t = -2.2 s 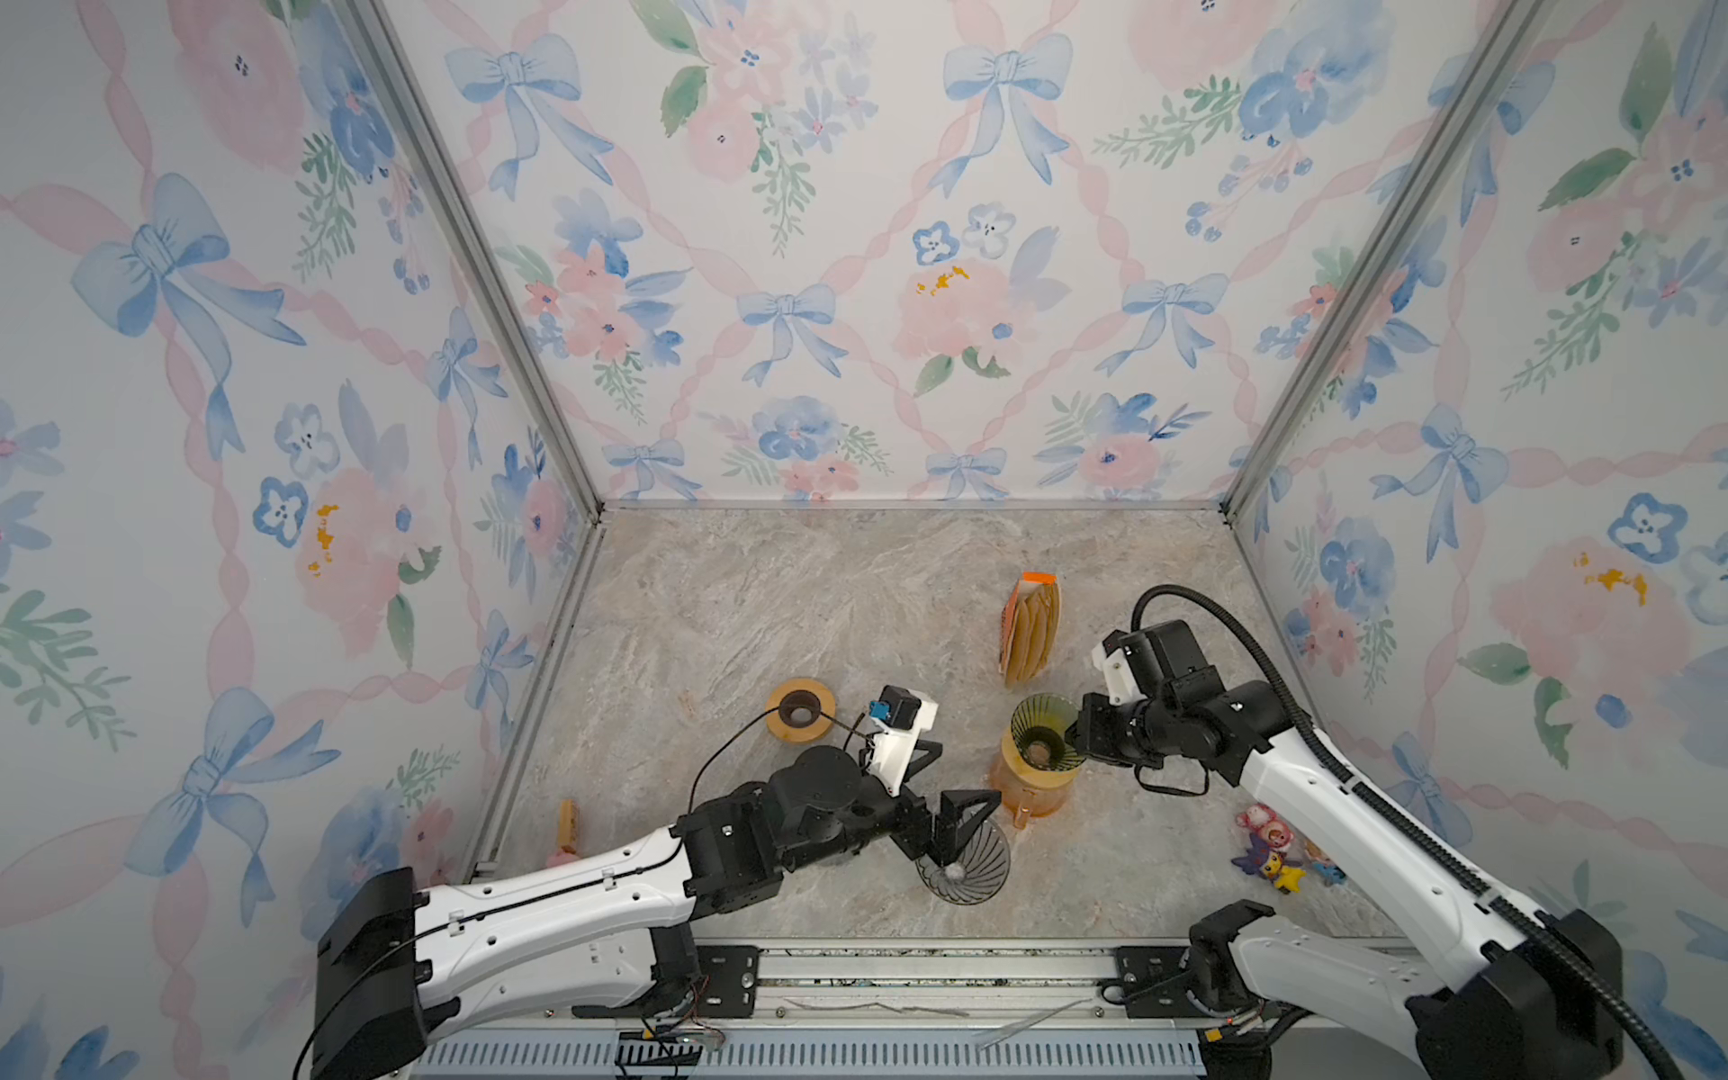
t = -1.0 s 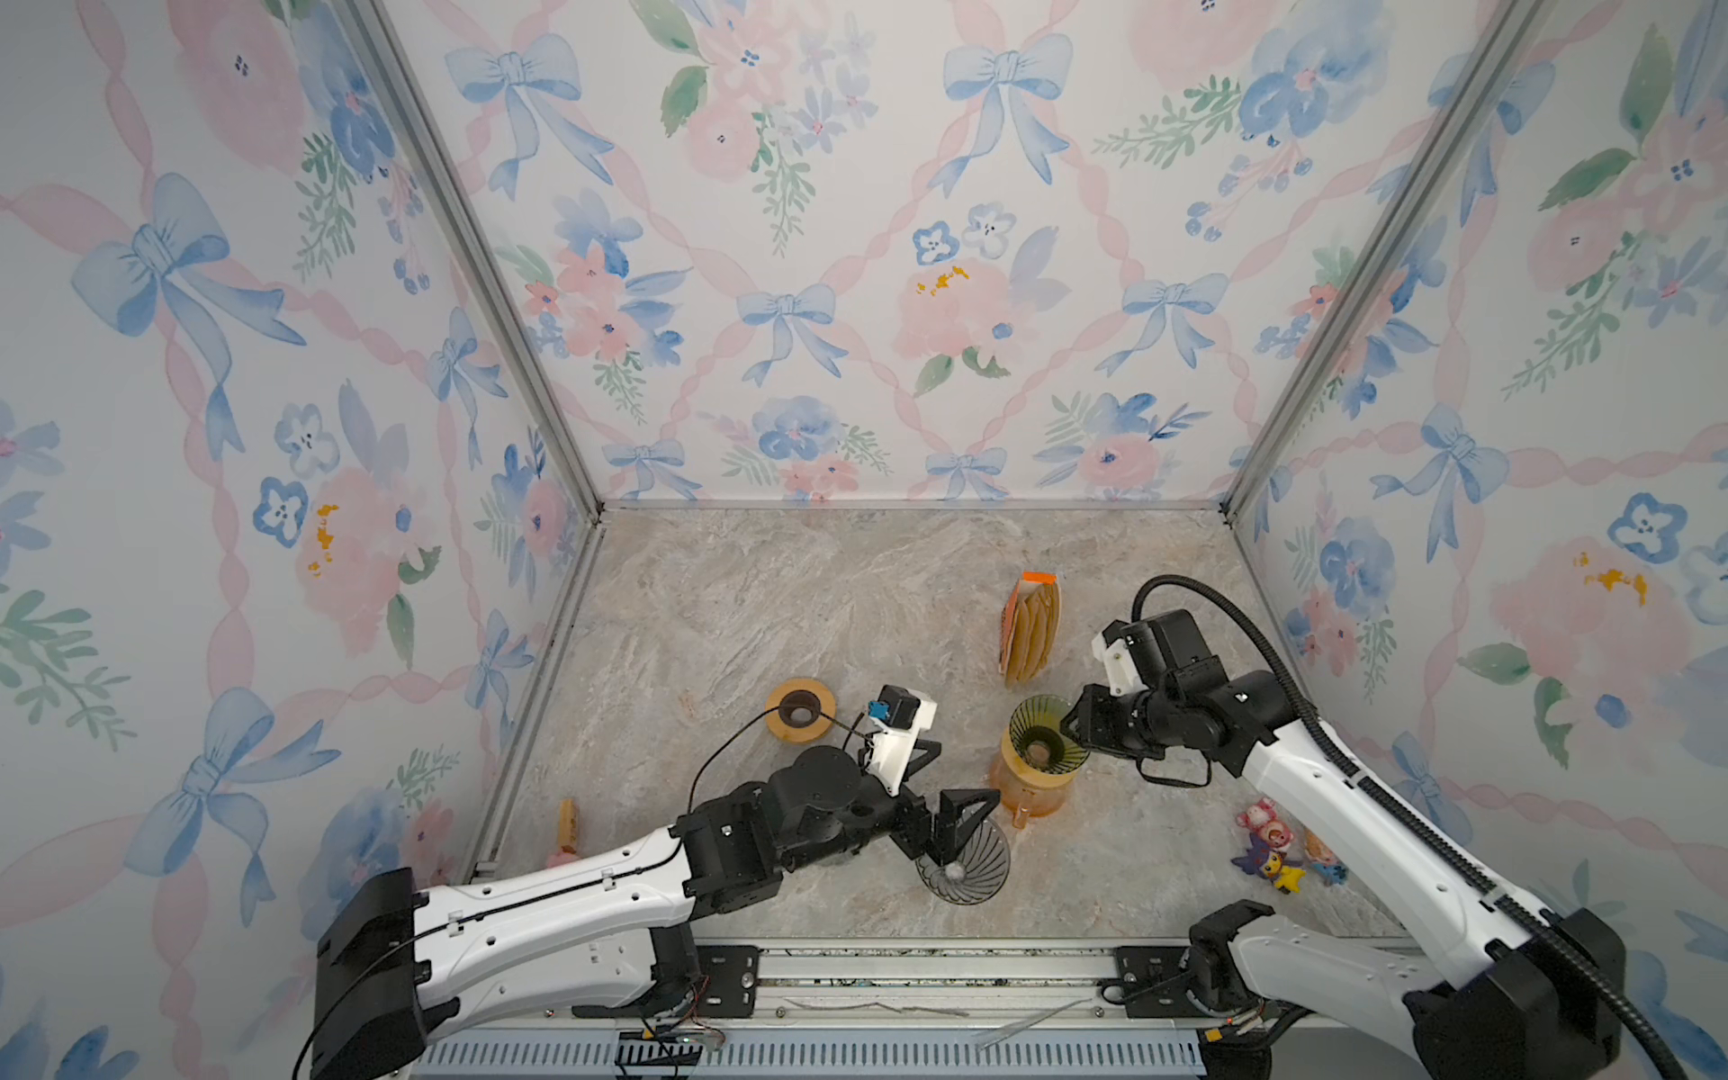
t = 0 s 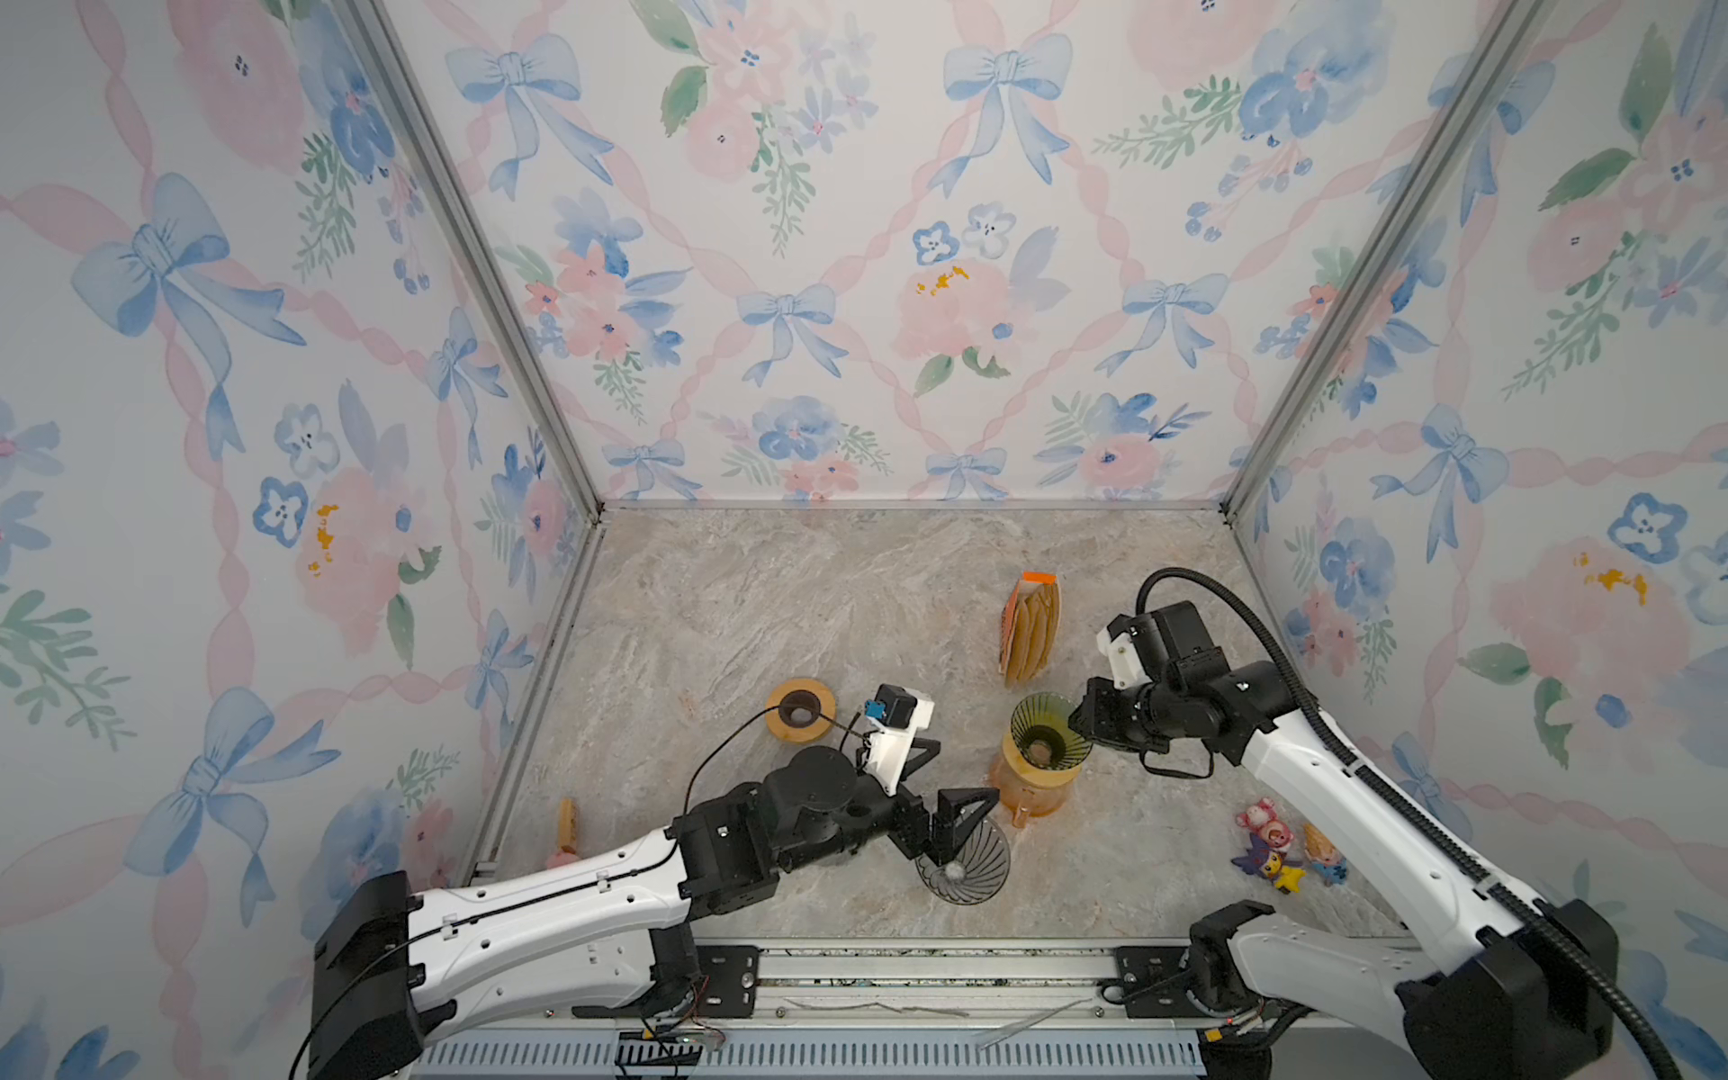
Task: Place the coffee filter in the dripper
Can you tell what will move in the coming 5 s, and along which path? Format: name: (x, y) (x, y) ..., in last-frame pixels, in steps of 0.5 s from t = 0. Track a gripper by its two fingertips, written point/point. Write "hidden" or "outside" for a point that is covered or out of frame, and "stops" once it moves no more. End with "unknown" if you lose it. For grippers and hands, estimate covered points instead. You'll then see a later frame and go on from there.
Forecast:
robot's left gripper: (941, 748)/(997, 795) (941, 748)/(997, 795) (930, 744)/(988, 788) (900, 729)/(958, 766) stops
robot's right gripper: (1070, 722)/(1080, 724) (1067, 722)/(1082, 726) (1076, 709)/(1108, 716) (1086, 693)/(1110, 696) (1056, 636)/(1072, 636) (1031, 611)/(1044, 610) (1027, 618)/(1039, 617) (1025, 603)/(1037, 602) (1022, 608)/(1033, 607) (1027, 611)/(1029, 610) (1038, 596)/(1039, 596)

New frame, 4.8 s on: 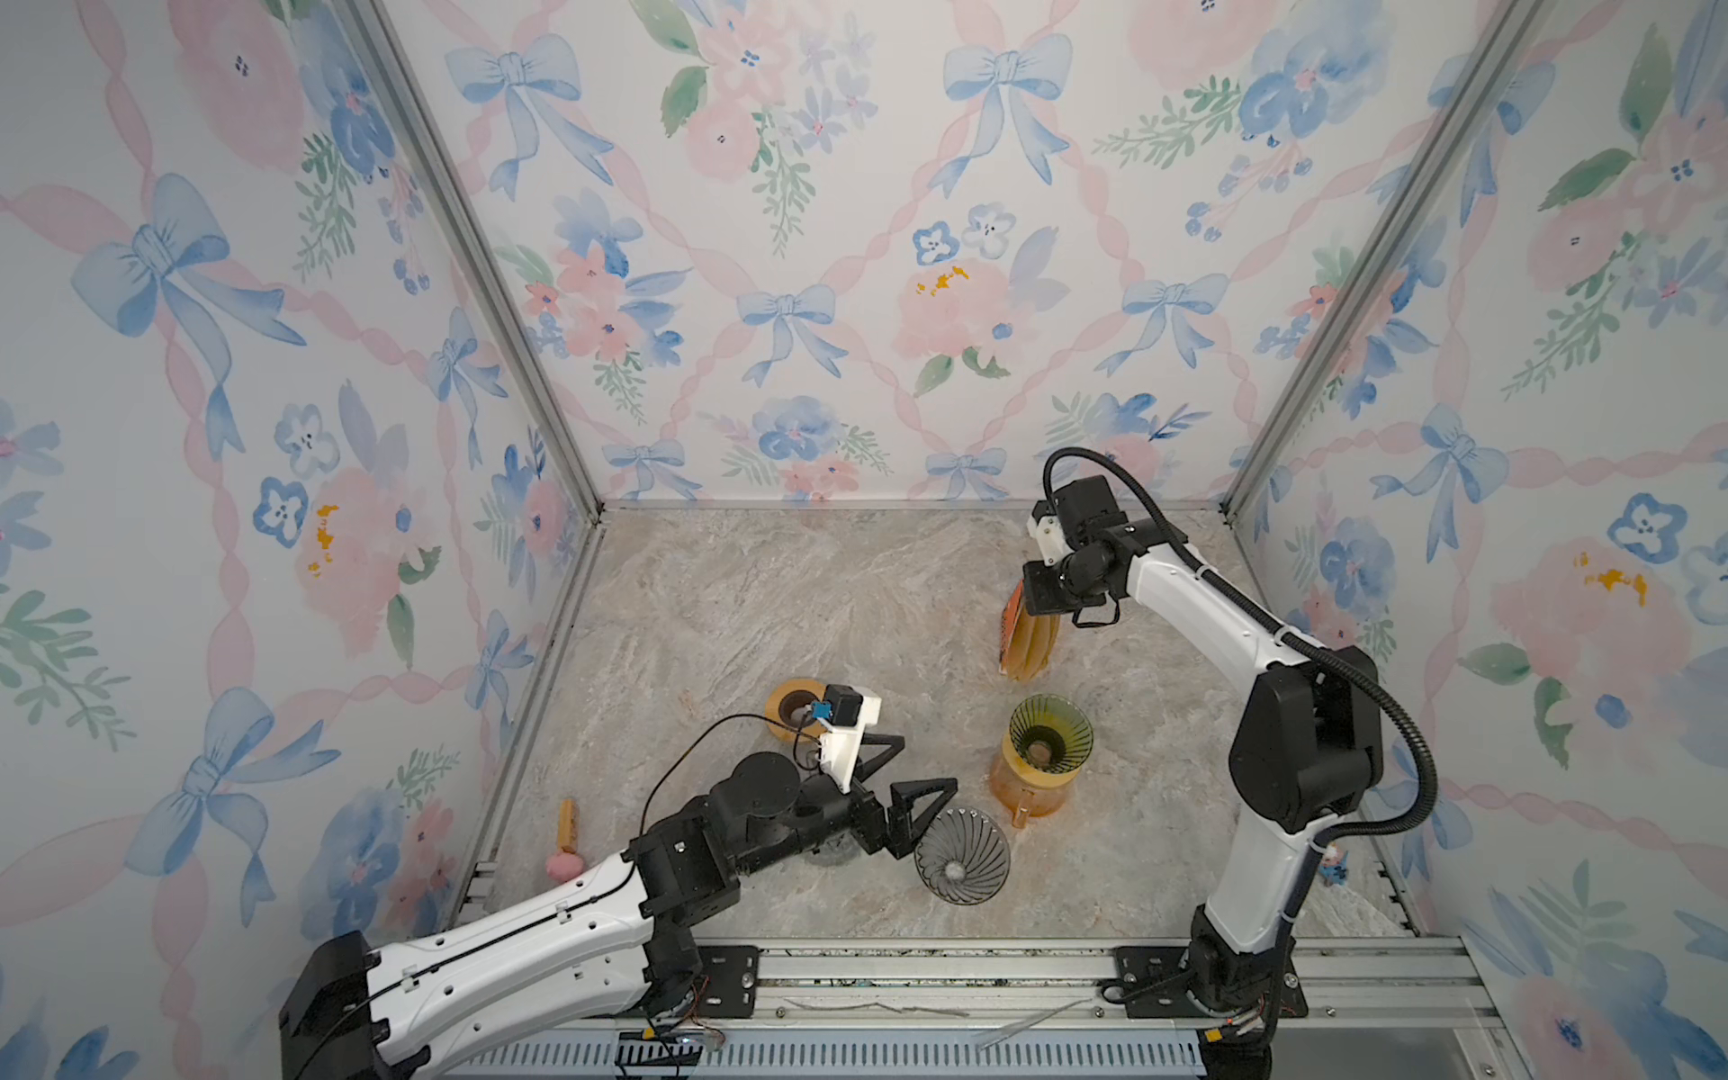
brown paper coffee filter: (1034, 626) (1033, 617) (1036, 605) (1057, 577) (1055, 606) (1045, 660) (1045, 685) stops
robot's left gripper: (905, 742)/(954, 784) (908, 730)/(963, 767) (904, 732)/(960, 769) (911, 715)/(967, 752) (956, 664)/(1019, 701) (981, 666)/(1050, 705) (996, 664)/(1047, 691) (1011, 676)/(1032, 687) (1022, 687)/(1025, 689) (1002, 675)/(1005, 676) (1013, 677)/(1016, 677)
robot's right gripper: (1032, 599)/(1034, 599) (1046, 595)/(1047, 595) (1053, 571)/(1055, 571) (1082, 536)/(1084, 536) (1082, 575)/(1084, 575) (1068, 638)/(1071, 637) (1060, 664)/(1065, 664) (1060, 667)/(1066, 666) (1028, 668)/(1060, 660) (1027, 685)/(1055, 678) (1051, 673)/(1058, 672)

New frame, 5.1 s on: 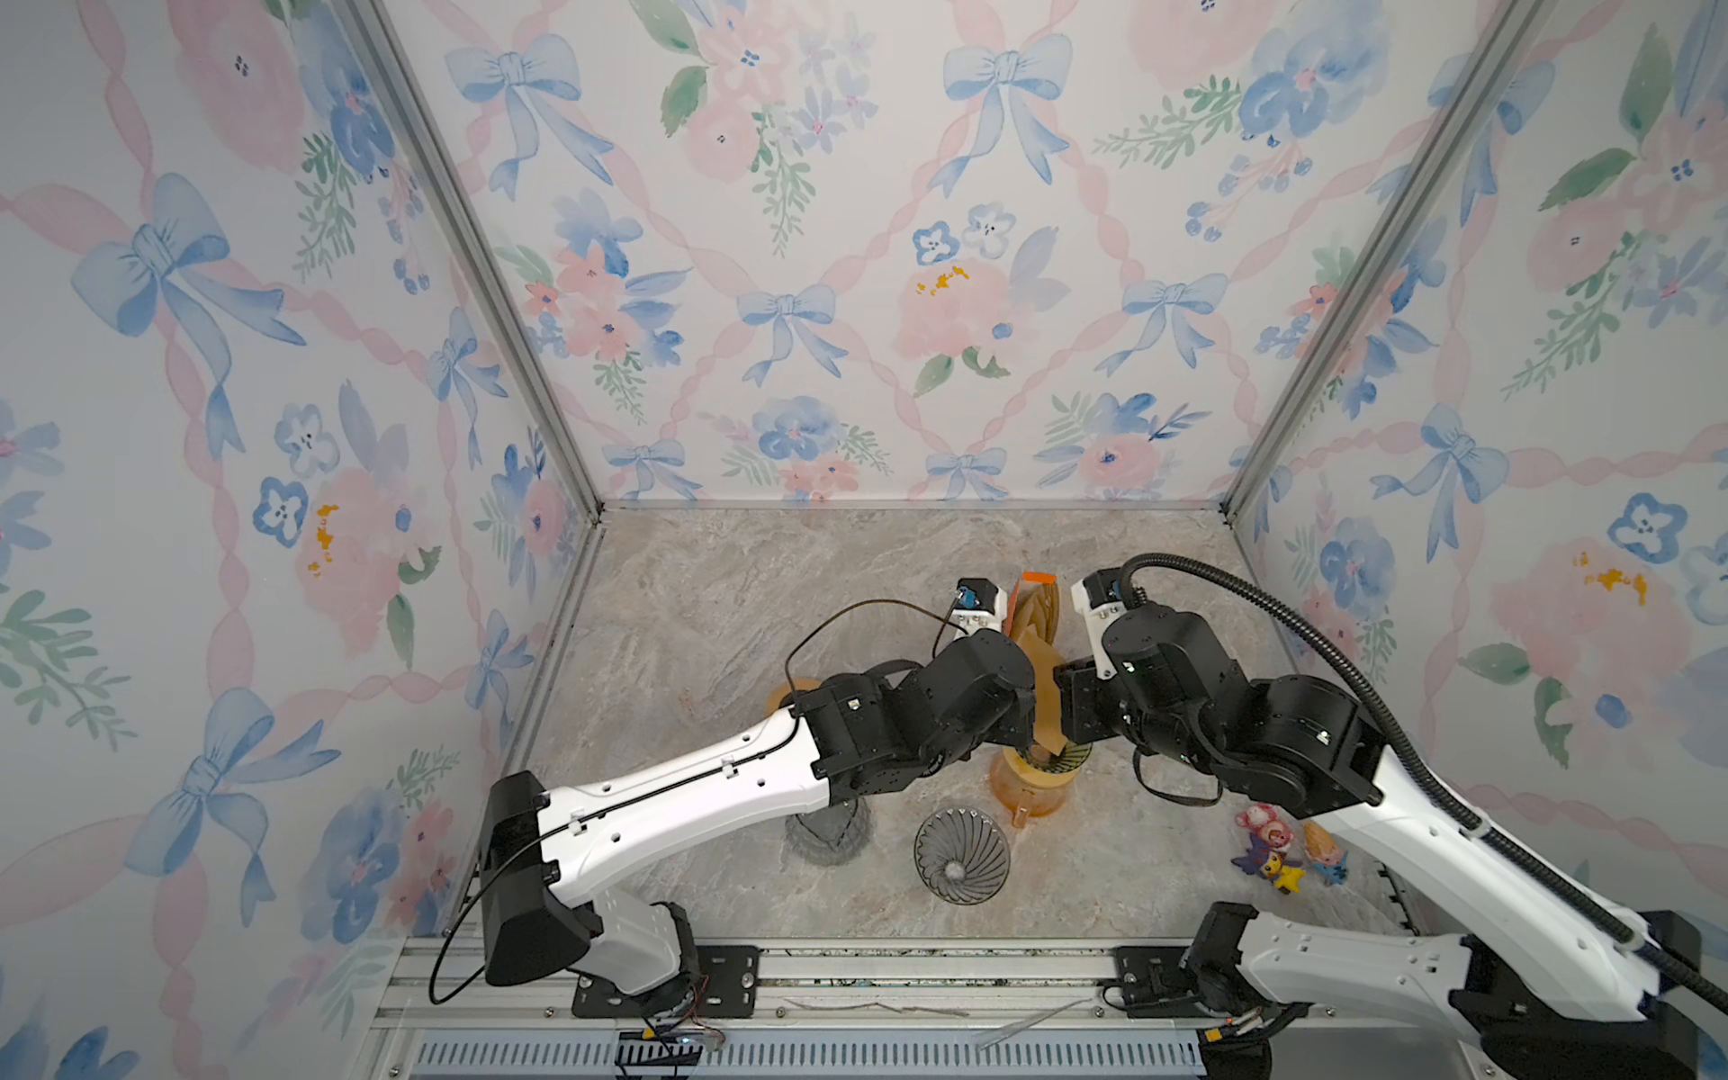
brown paper coffee filter: (1040, 691) (1064, 705) (1062, 710) (1060, 715) (1055, 724) stops
robot's left gripper: (1016, 679)/(1019, 680) (1024, 692)/(1028, 692) (1029, 701)/(1033, 702) (1030, 701)/(1033, 702) (1027, 705)/(1037, 706) (1011, 702)/(1048, 708) (981, 703)/(1024, 715) (972, 741)/(1015, 756) (970, 726)/(1012, 749) (966, 737)/(1007, 771) (977, 738)/(1020, 770)
robot's right gripper: (1054, 673)/(1059, 672) (1091, 691)/(1095, 691) (1086, 713)/(1089, 713) (1078, 715)/(1082, 715) (1077, 723)/(1083, 723) (1074, 725)/(1095, 726) (1079, 723)/(1112, 723) (1067, 731)/(1087, 728) (1044, 720)/(1057, 717) (1046, 721)/(1060, 719) (1045, 736)/(1066, 733)

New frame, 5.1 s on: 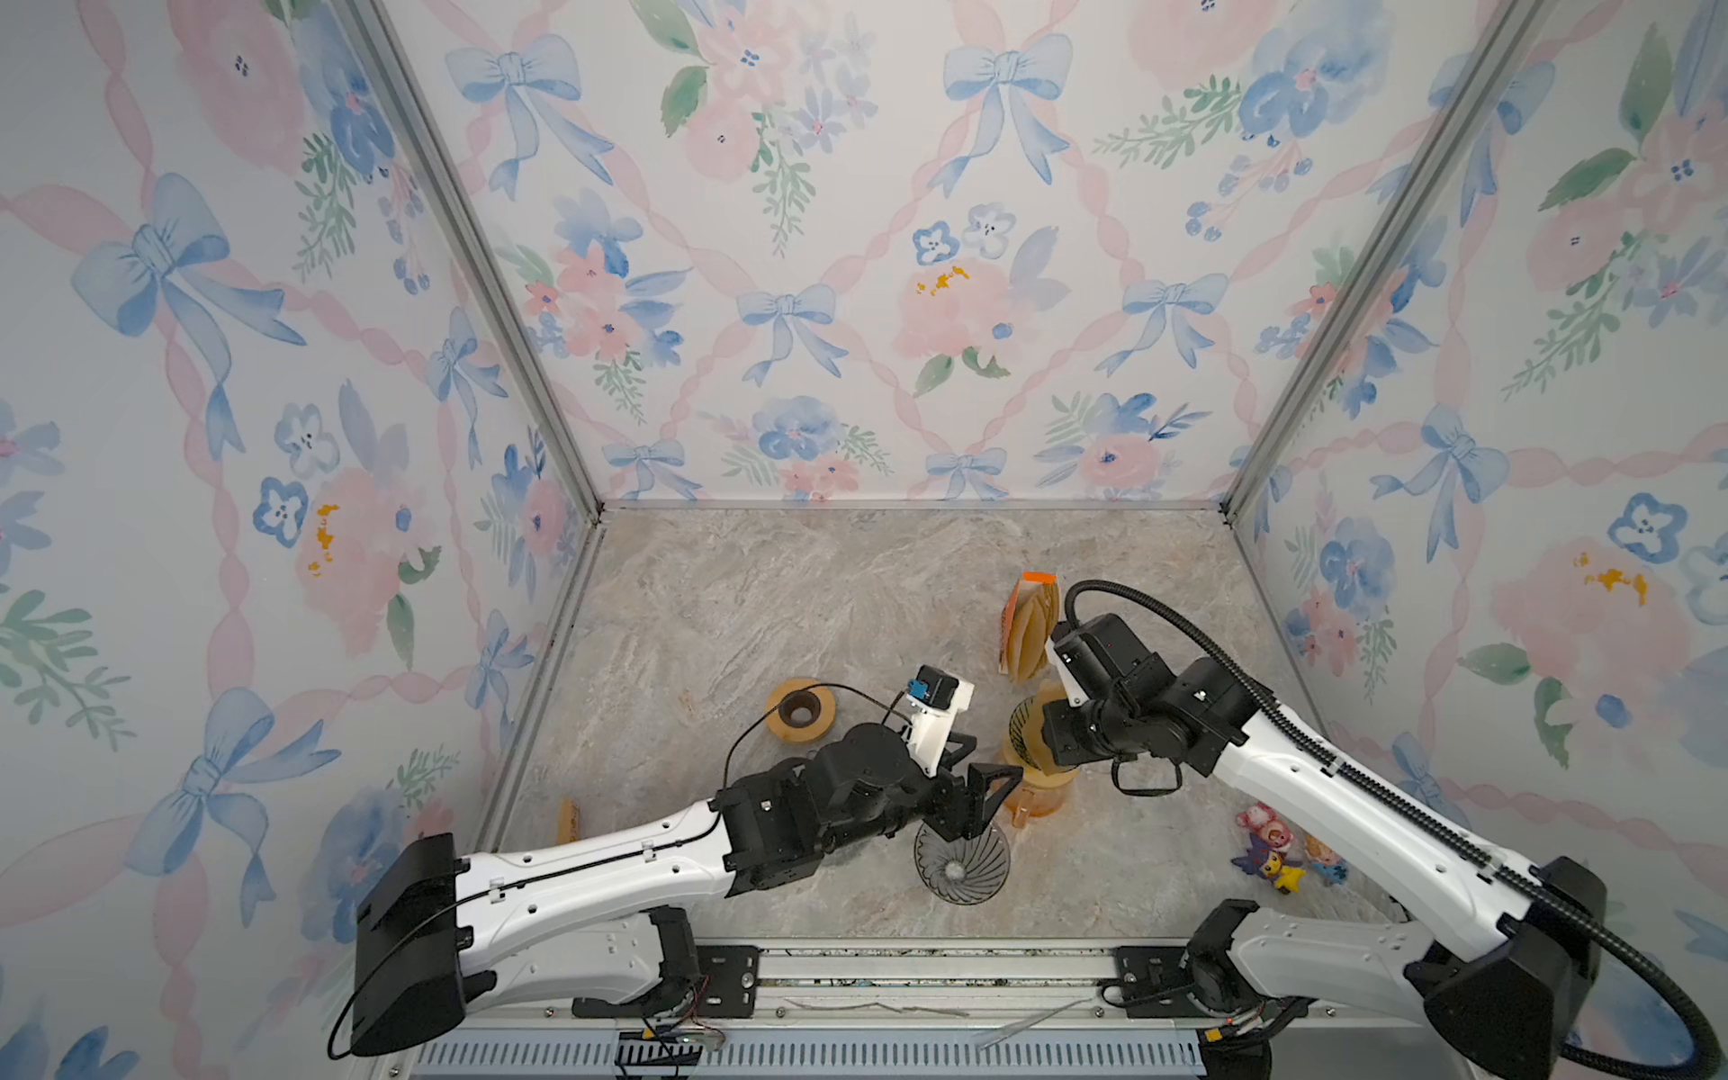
robot's left gripper: (976, 742)/(1021, 773) (971, 737)/(1033, 776) (974, 747)/(1035, 788) (970, 749)/(1034, 790) (947, 708)/(1016, 738) (979, 691)/(1050, 722) (970, 690)/(1039, 717) (969, 692)/(1036, 717) (968, 685)/(1035, 711) (967, 685)/(1034, 711) (986, 681)/(1049, 713)
robot's right gripper: (1043, 736)/(1065, 733) (1031, 735)/(1055, 730) (1028, 737)/(1052, 731) (1030, 740)/(1051, 734) (1056, 716)/(1078, 711) (1082, 725)/(1144, 731) (1064, 725)/(1132, 734) (1064, 732)/(1132, 742) stops

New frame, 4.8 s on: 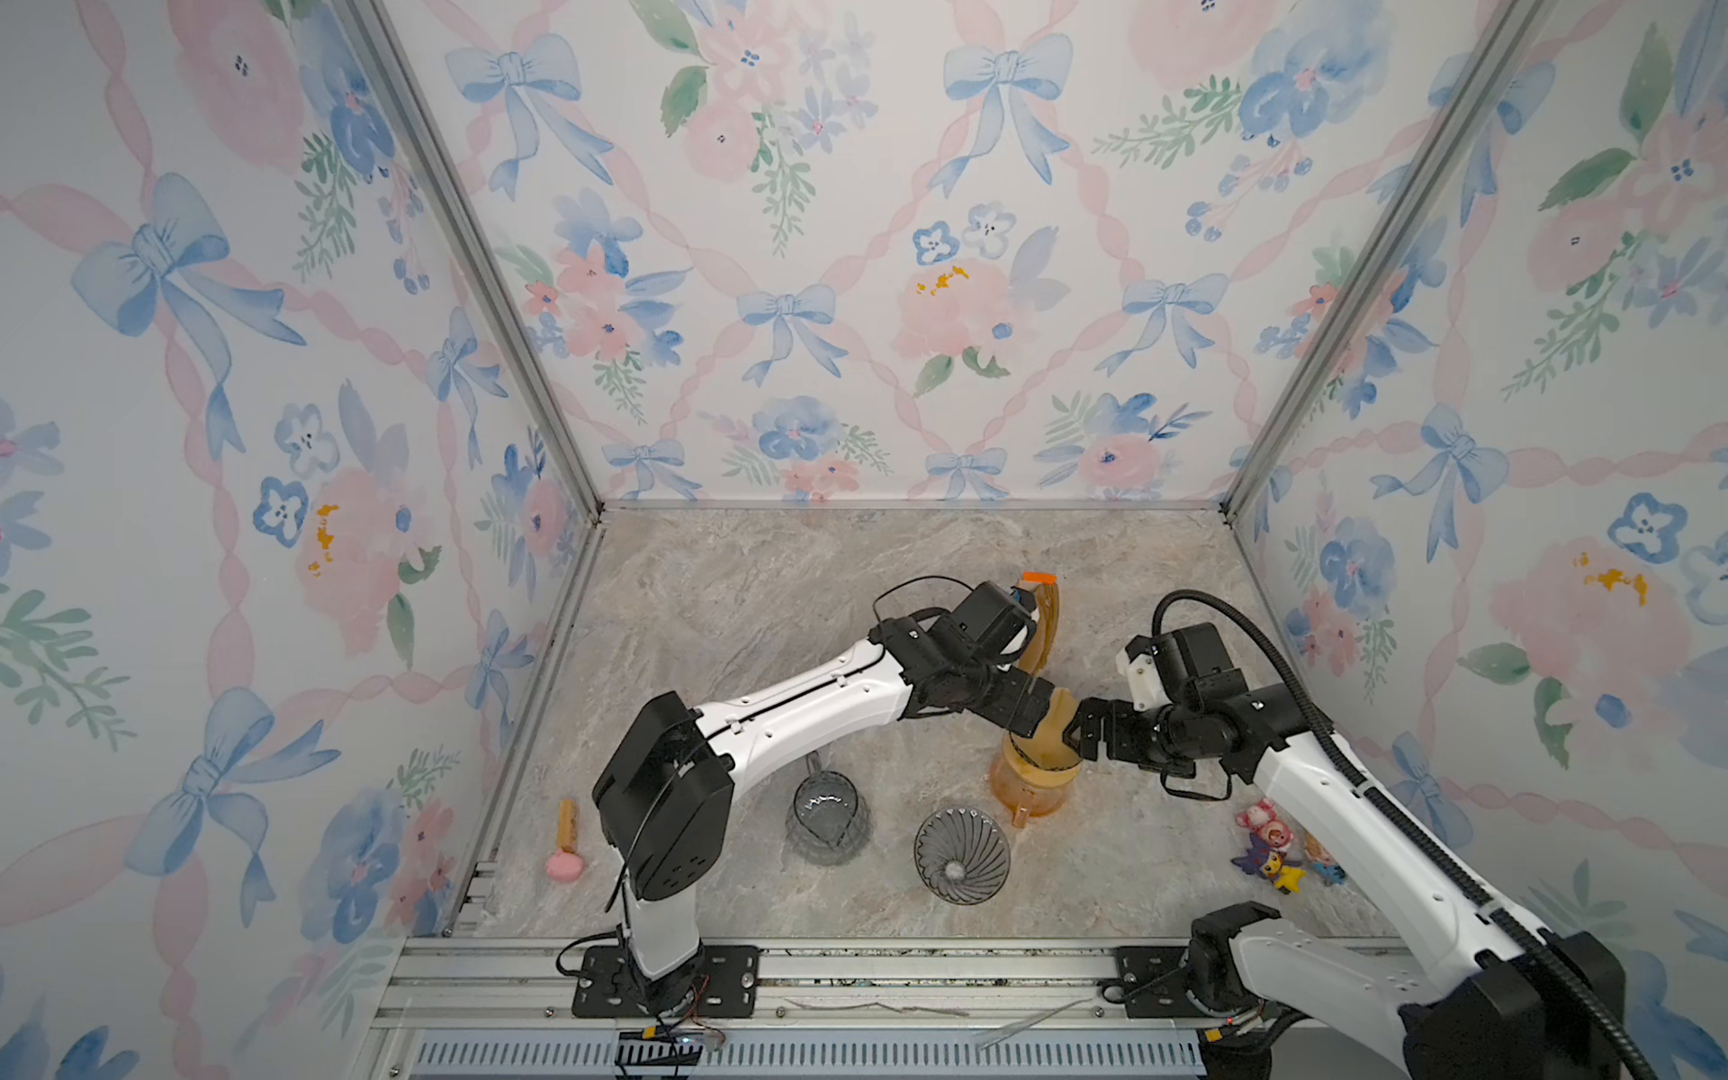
robot's left gripper: (982, 680)/(1047, 711) (981, 681)/(1045, 713) (979, 681)/(1043, 711) (979, 683)/(1044, 712) (984, 678)/(1049, 706) (965, 681)/(1031, 709) (963, 685)/(1029, 711) (962, 687)/(1028, 712) (962, 686)/(1028, 712) (959, 678)/(1027, 703) (862, 728)/(931, 746)
robot's right gripper: (1066, 737)/(1131, 751) (1068, 734)/(1132, 747) (1075, 708)/(1138, 723) (1064, 709)/(1126, 724) (1068, 709)/(1131, 724) (1070, 708)/(1132, 723) (1079, 724)/(1144, 741) (1084, 734)/(1152, 751) (1078, 729)/(1143, 746) (1084, 726)/(1144, 736) (1060, 786)/(1116, 775)

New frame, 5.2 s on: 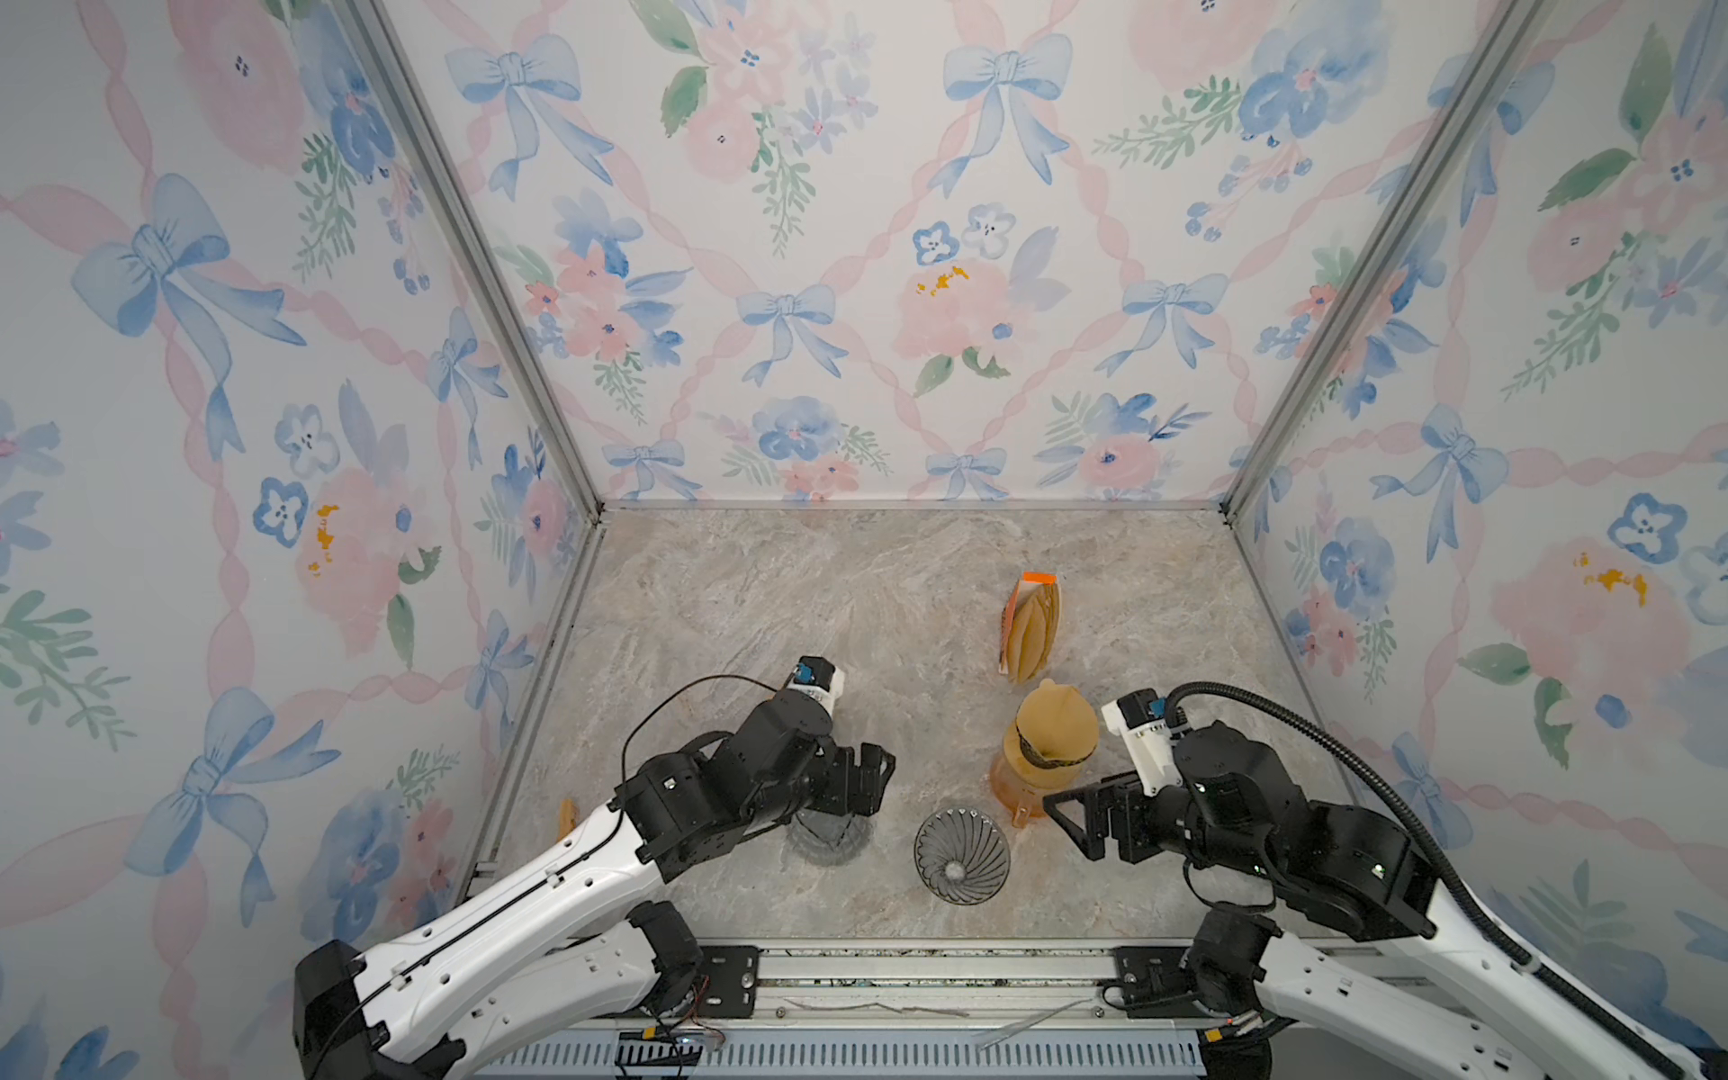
robot's left gripper: (824, 751)/(892, 762) (778, 799)/(825, 797) (785, 804)/(814, 800) (799, 803)/(813, 801) (810, 785)/(833, 783) (764, 729)/(798, 715) (756, 729)/(780, 707) (764, 733)/(789, 709) (769, 738)/(791, 714) (778, 719)/(791, 705) (790, 693)/(795, 687)
robot's right gripper: (1044, 803)/(1099, 786) (1015, 807)/(1077, 786) (1008, 802)/(1070, 781) (1011, 797)/(1074, 777) (1012, 796)/(1075, 777) (1006, 797)/(1068, 776) (973, 810)/(1030, 776) (956, 808)/(1009, 767) stops

